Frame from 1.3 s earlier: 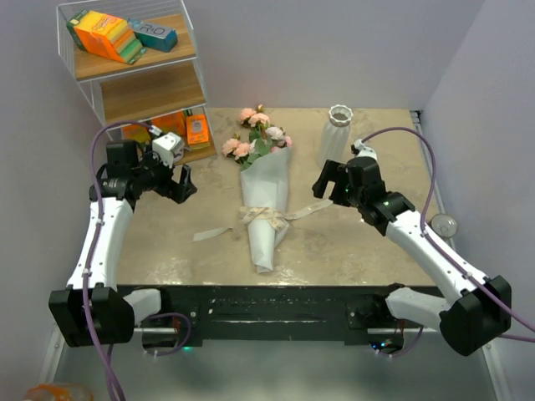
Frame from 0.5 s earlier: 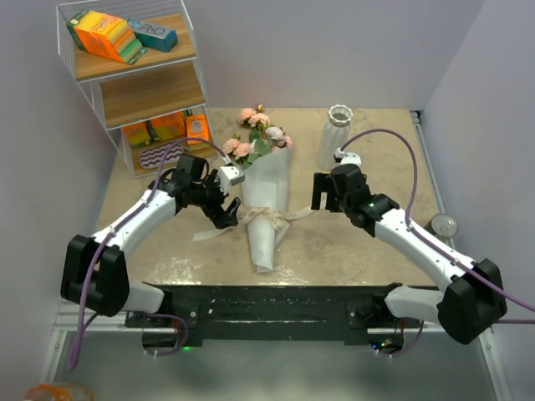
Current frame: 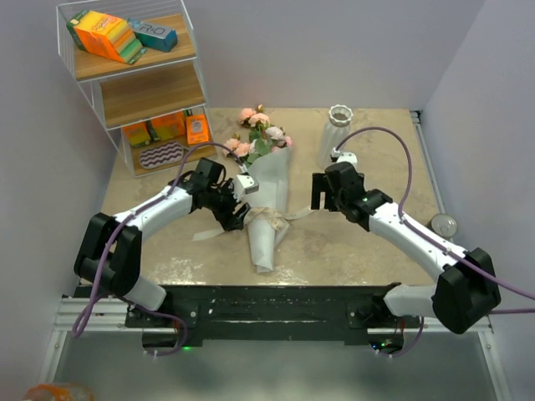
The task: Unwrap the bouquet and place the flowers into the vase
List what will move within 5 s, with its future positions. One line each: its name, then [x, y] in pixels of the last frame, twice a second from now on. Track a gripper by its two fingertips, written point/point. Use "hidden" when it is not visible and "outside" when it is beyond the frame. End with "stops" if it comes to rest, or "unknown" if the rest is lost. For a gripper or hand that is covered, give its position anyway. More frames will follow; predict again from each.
cream ribbon: [264, 217] [264, 217] [263, 217] [263, 216] [261, 212] [267, 216] [277, 217] [284, 218] [291, 218] stops
robot's left gripper: [234, 211]/[243, 227] [237, 215]/[237, 215] [234, 211]/[234, 211] [232, 210]/[232, 210] [225, 206]/[225, 206] [172, 179]/[172, 179] [143, 178]/[169, 191] [205, 169]/[223, 189] [231, 170]/[243, 189] [242, 158]/[249, 175] [245, 170]/[247, 186]
robot's right gripper: [316, 199]/[344, 199] [311, 204]/[337, 204] [303, 207]/[326, 210] [307, 203]/[315, 205] [324, 202]/[324, 202] [376, 177]/[376, 177] [383, 170]/[410, 187] [319, 161]/[350, 166] [298, 188]/[327, 185] [295, 187]/[324, 183] [294, 185]/[323, 181]

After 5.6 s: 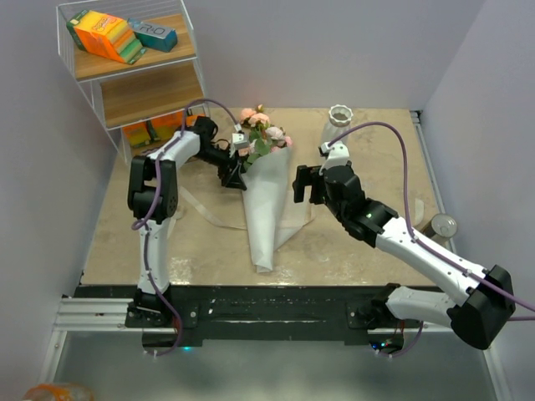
robot's left gripper: [246, 172]/[247, 188] [246, 169]/[248, 185] [246, 173]/[247, 178] [248, 172]/[248, 172] [250, 163]/[250, 163] [250, 157]/[250, 160] [250, 166]/[251, 170] [255, 167]/[256, 176] [254, 167]/[257, 180] [256, 168]/[256, 168] [250, 168]/[252, 179]

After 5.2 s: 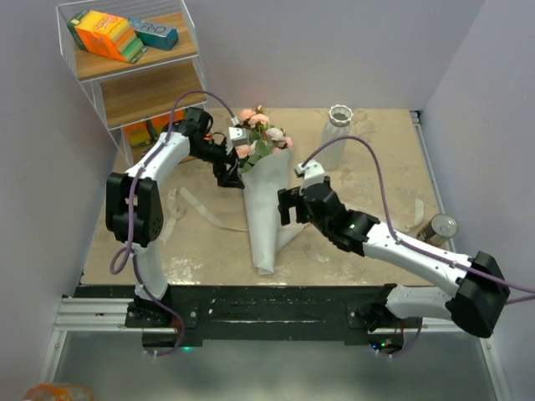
white wrapping paper: [271, 209] [271, 209] [271, 209] [271, 209] [272, 208] [274, 207] [274, 206] [274, 206] [275, 205] [275, 200] [267, 196]
robot's left gripper: [242, 167]/[245, 187] [226, 185]/[231, 199] [209, 178]/[219, 195] stops
robot's right gripper: [279, 207]/[307, 198] [249, 255]/[270, 232] [246, 278]/[251, 254] [247, 267]/[249, 247] [253, 260]/[256, 239] [259, 261]/[262, 241] [258, 268]/[264, 246] [264, 268]/[270, 245] [266, 263]/[271, 242] [263, 253]/[267, 239] [255, 230]/[255, 230]

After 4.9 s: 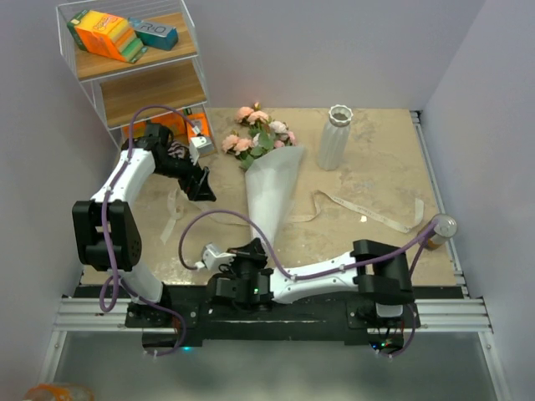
white wrapping paper: [271, 195] [258, 199] [255, 199] [254, 201] [250, 203] [248, 210] [250, 224] [263, 231] [270, 232] [274, 232] [277, 232]
robot's left gripper: [208, 181]/[216, 198] [207, 179]/[216, 196] [187, 164]/[199, 179] [170, 160]/[183, 175] [167, 161]/[179, 176] [166, 159]/[178, 175] [193, 171]/[202, 189] [198, 181]/[213, 195] [227, 199]/[237, 217] [230, 216]/[236, 234] [234, 217]/[240, 229]
robot's right gripper: [256, 237]/[256, 237] [255, 235]/[280, 222] [235, 259]/[254, 238] [231, 250]/[238, 230] [227, 222]/[230, 217] [267, 201]/[298, 196] [274, 224]/[313, 220] [310, 171]/[352, 171] [278, 164]/[316, 162] [288, 167]/[322, 167] [289, 168]/[321, 168]

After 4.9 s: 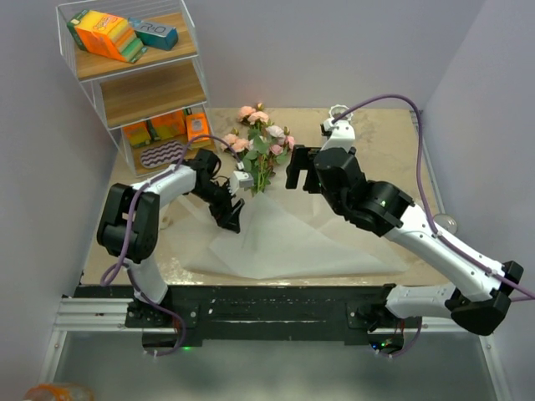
white wrapping paper: [277, 232] [277, 232] [277, 232] [280, 237] [281, 251] [279, 261] stops
robot's left gripper: [233, 216]/[240, 231] [239, 219]/[239, 219] [242, 230]/[242, 230] [237, 262]/[237, 262] [226, 281]/[213, 298] [230, 221]/[219, 256] [200, 202]/[214, 228] [205, 208]/[218, 227] [204, 212]/[217, 230] stops
robot's right gripper: [288, 168]/[321, 168] [290, 172]/[322, 172] [295, 167]/[328, 166] [292, 165]/[325, 164] [289, 171]/[321, 170] [272, 179]/[301, 177] [255, 191]/[269, 190] [259, 180]/[268, 181] [261, 186]/[270, 186] [264, 186]/[264, 186] [267, 164]/[271, 164]

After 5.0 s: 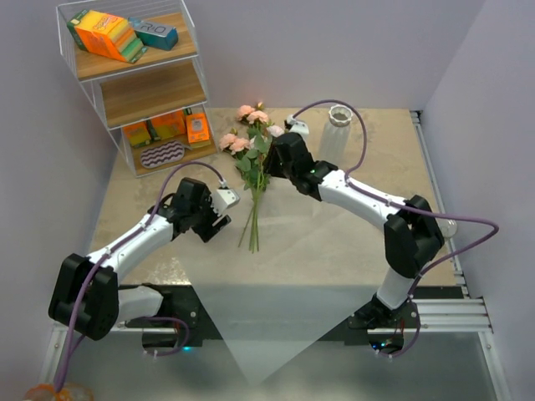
pink rose stem: [268, 188] [268, 188] [268, 188] [266, 186] [254, 175] [266, 127] [266, 132] [280, 82] [342, 45] [346, 46] [348, 50]
white rose stem: [261, 183] [261, 183] [261, 183] [258, 181] [245, 171] [259, 151] [288, 182] stops
robot's left gripper: [203, 215]/[216, 232] [194, 210]/[210, 225] [191, 206]/[208, 221] [191, 206]/[207, 222] [192, 206]/[208, 222] [193, 206]/[208, 221] [194, 204]/[209, 219] [194, 204]/[209, 219] [194, 201]/[209, 216] [201, 180]/[216, 194] [200, 179]/[214, 193]
robot's right gripper: [265, 163]/[273, 165] [245, 203]/[256, 204] [241, 212]/[254, 212] [239, 216]/[251, 216] [244, 211]/[244, 211] [255, 174]/[255, 174] [263, 181]/[263, 181] [272, 136]/[272, 136] [335, 64]/[335, 64] [339, 66]/[339, 66] [344, 75]/[344, 75]

